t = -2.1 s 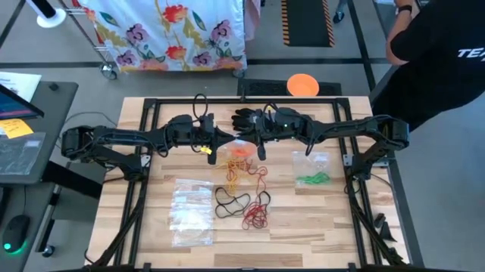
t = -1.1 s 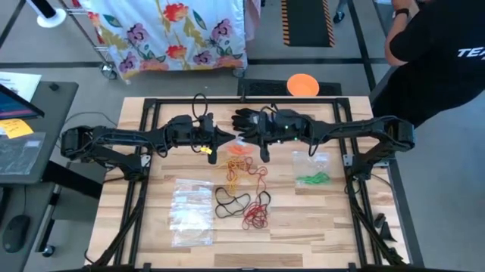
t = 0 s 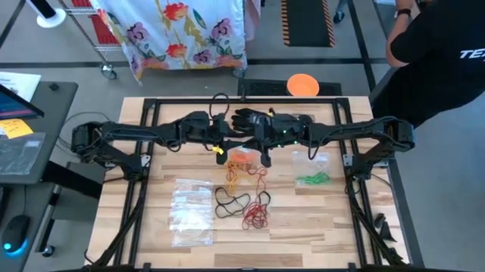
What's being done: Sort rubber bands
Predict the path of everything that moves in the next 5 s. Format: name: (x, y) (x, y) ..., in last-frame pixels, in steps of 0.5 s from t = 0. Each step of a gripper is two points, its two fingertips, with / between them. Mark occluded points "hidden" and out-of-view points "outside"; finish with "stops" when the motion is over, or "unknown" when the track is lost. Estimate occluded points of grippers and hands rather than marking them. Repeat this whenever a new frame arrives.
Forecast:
robot's left gripper: (244, 137)/(245, 143) (242, 140)/(242, 146) (242, 141)/(242, 145) (241, 144)/(241, 144) (241, 144)/(241, 144) (241, 144)/(241, 144) (241, 144)/(241, 144) (242, 138)/(242, 142) (222, 126)/(223, 126) (223, 134)/(225, 135) (223, 134)/(228, 135)
robot's right gripper: (243, 146)/(243, 145) (244, 146)/(244, 145) (244, 146)/(244, 145) (244, 146)/(244, 145) (245, 146)/(245, 145) (245, 145)/(246, 144) (245, 145)/(245, 143) (245, 145)/(245, 142) (247, 129)/(248, 127) (247, 135)/(247, 133) (248, 133)/(248, 131)

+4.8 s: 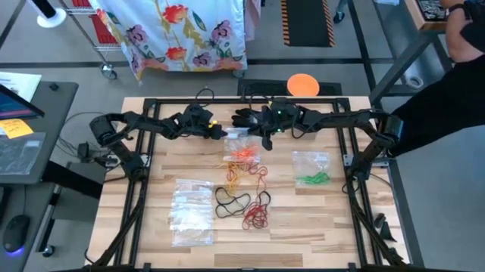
robot's left gripper: (222, 134)/(227, 135) (229, 138)/(234, 139) (233, 137)/(234, 137) (239, 142)/(239, 142) (236, 148)/(236, 148) (235, 148)/(235, 148) (234, 147)/(234, 147) (235, 147)/(235, 147) (235, 146)/(235, 146) (235, 146)/(235, 148) (236, 142)/(237, 148)
robot's right gripper: (248, 134)/(248, 132) (248, 132)/(248, 130) (250, 131)/(250, 129) (244, 132)/(244, 130) (237, 145)/(235, 134) (236, 147)/(235, 136) (234, 143)/(233, 136) (234, 142)/(234, 137) (234, 140)/(234, 138) stops

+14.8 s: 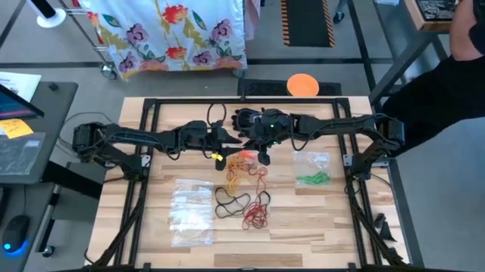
clear bag with orange rubber bands: (245, 153) (245, 154) (245, 154) (244, 155) (243, 156) (241, 156) (236, 153) (231, 149) stops
robot's left gripper: (241, 143)/(242, 149) (243, 144)/(244, 151) (242, 144)/(243, 149) (243, 149)/(243, 149) (244, 148)/(244, 148) (243, 147)/(243, 147) (236, 142)/(236, 142) (221, 133)/(221, 133) (221, 135)/(221, 135) (226, 132)/(228, 144) (233, 140)/(234, 147)

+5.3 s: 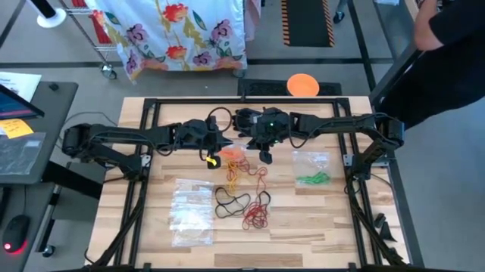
clear bag with orange rubber bands: (232, 150) (227, 149) (226, 150) (226, 152) (230, 149) (273, 156) (309, 189) (317, 196) (312, 186) stops
robot's left gripper: (232, 142)/(233, 143) (226, 140)/(226, 140) (227, 141)/(227, 141) (230, 143)/(230, 143) (231, 143)/(231, 144) (224, 153)/(224, 159) (227, 161)/(226, 167) (230, 161)/(229, 167) (231, 159)/(229, 165) (230, 160)/(229, 165) (220, 172)/(218, 177)
robot's right gripper: (247, 148)/(247, 146) (247, 148)/(247, 146) (242, 146)/(242, 141) (238, 148)/(237, 137) (238, 142)/(238, 141) (278, 152)/(278, 152) (316, 201)/(316, 201) (320, 180)/(320, 180) (314, 173)/(314, 173) (316, 171)/(316, 167) (297, 174)/(298, 168)

